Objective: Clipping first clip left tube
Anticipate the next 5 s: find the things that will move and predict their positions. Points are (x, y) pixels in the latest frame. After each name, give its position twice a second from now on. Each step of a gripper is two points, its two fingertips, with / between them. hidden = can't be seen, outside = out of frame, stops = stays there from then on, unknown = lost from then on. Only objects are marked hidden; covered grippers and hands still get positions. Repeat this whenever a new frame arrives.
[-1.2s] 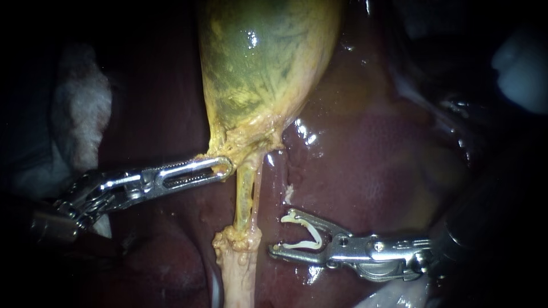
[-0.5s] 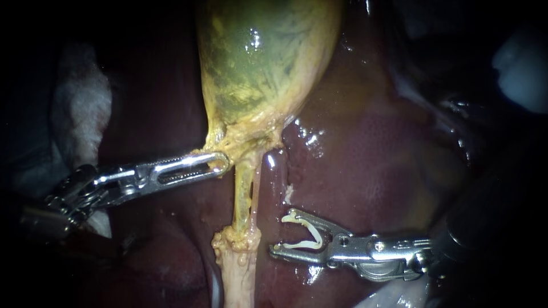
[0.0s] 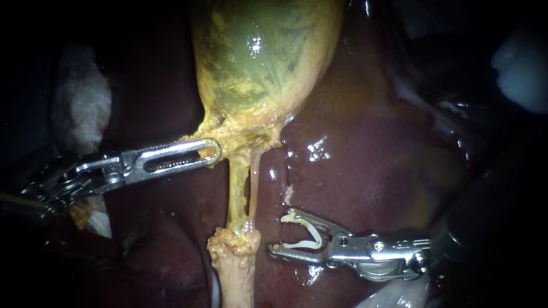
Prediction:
white surgical clip: (303, 233) (287, 229) (271, 224) (256, 218) (250, 215) (248, 214) (279, 214) (277, 215) (265, 216) (253, 217) (245, 215)
left gripper: (221, 150)/(218, 145) (218, 151)/(214, 146) (215, 153)/(212, 149) (215, 156)/(212, 152) (217, 158)/(214, 154) (218, 159)/(215, 155) stops
right gripper: (286, 213)/(269, 251) (271, 209)/(252, 246) (256, 205)/(236, 240) (245, 200)/(223, 233) (241, 197)/(219, 229) (240, 196)/(217, 228) (267, 196)/(247, 228) (265, 197)/(244, 228) (255, 199)/(233, 229) (244, 201)/(222, 230) (236, 200)/(214, 228)

